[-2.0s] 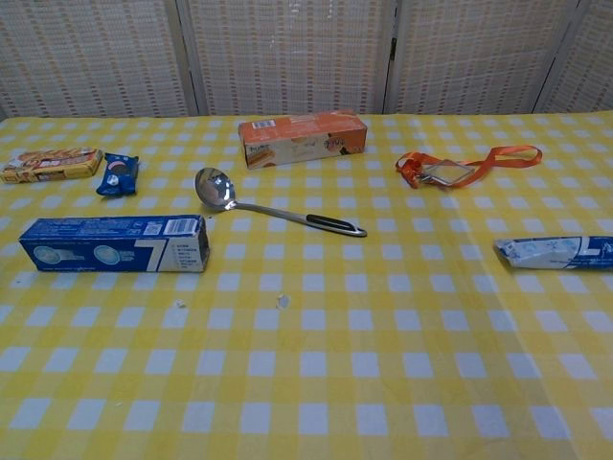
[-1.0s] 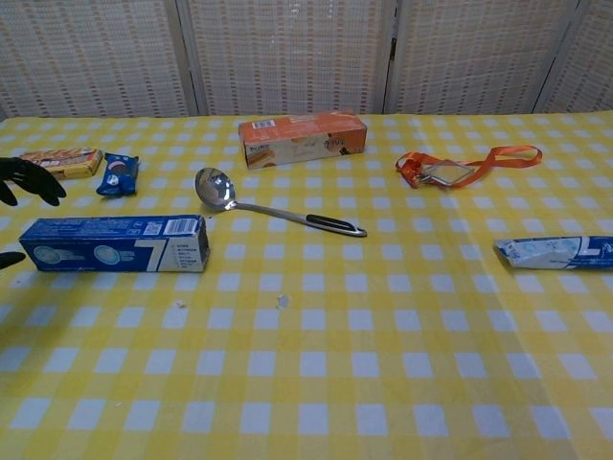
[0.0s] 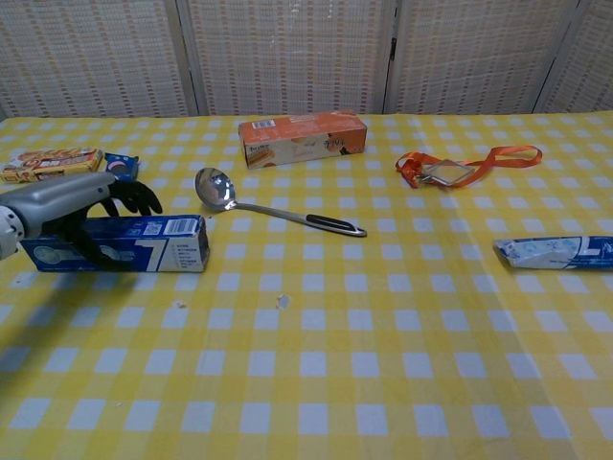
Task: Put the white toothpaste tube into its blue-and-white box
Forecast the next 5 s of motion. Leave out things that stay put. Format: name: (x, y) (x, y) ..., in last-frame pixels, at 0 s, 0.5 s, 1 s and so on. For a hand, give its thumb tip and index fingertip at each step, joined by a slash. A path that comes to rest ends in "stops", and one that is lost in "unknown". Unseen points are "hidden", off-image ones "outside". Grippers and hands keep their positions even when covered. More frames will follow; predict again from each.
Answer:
blue-and-white toothpaste box: (115, 243) (115, 246) (119, 247) (115, 243) (103, 237) (83, 228) (76, 221) (72, 220) (71, 218) (88, 205) (125, 181)
white-and-blue toothpaste tube: (571, 253) (571, 253) (571, 253) (571, 253) (571, 253) (571, 253) (573, 255) (572, 248) (565, 211) (524, 148) (454, 82)
left robot hand: (134, 265)/(161, 212) (158, 273)/(175, 222) (170, 267)/(179, 219) (168, 263)/(177, 210) (158, 260)/(169, 204) (144, 250)/(153, 193) (139, 242)/(148, 185) (135, 241)/(144, 183) (134, 238)/(142, 180) (152, 223)/(155, 159) (193, 194)/(185, 119)
right robot hand: outside outside outside outside (589, 265)/(526, 200) (586, 265)/(532, 216) (569, 271)/(537, 239) (559, 257)/(541, 235) (548, 218)/(536, 194) (524, 136)/(512, 116) (487, 34)/(469, 29)

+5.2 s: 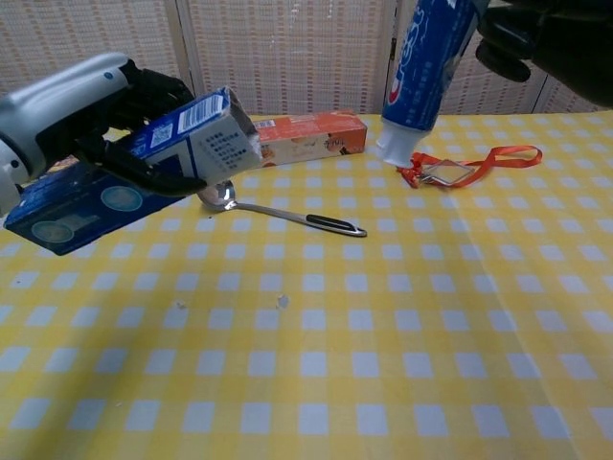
blue-and-white toothpaste box: (137, 172) (180, 183) (211, 170) (231, 172) (240, 147) (238, 132) (232, 120) (226, 107) (176, 161) (128, 216) (115, 264)
white-and-blue toothpaste tube: (430, 59) (386, 11) (383, 10) (366, 14) (340, 28) (315, 39) hidden hidden (192, 149) (142, 211) (127, 262)
left robot hand: (207, 184)/(195, 105) (251, 190)/(233, 111) (282, 171)/(257, 92) (302, 169)/(271, 92) (308, 134)/(267, 61) (304, 117)/(259, 44) (293, 101)/(247, 28) (282, 82)/(233, 10) (235, 158)/(208, 81) (190, 229)/(188, 160) (172, 283)/(179, 224)
right robot hand: (474, 0)/(454, 0) (436, 0)/(412, 0) (431, 0)/(410, 0) (407, 0)/(388, 0) (391, 0)/(373, 0) (370, 0)/(355, 0) (374, 0)/(353, 0) (383, 0)/(354, 0) (490, 2)/(477, 4) (589, 28)/(601, 0) outside

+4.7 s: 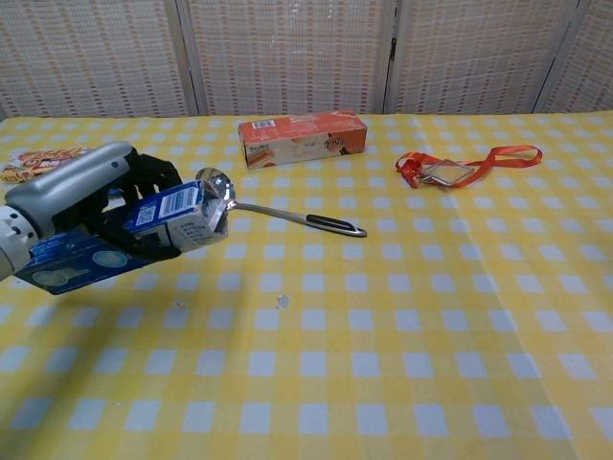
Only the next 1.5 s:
blue-and-white toothpaste box: (120, 237) (111, 283) (119, 293) (119, 293)
white-and-blue toothpaste tube: (133, 233) (123, 282) (132, 294) (132, 294)
left robot hand: (181, 253)/(183, 189) (167, 303)/(176, 248) (181, 326)/(208, 263) (140, 283)/(173, 201)

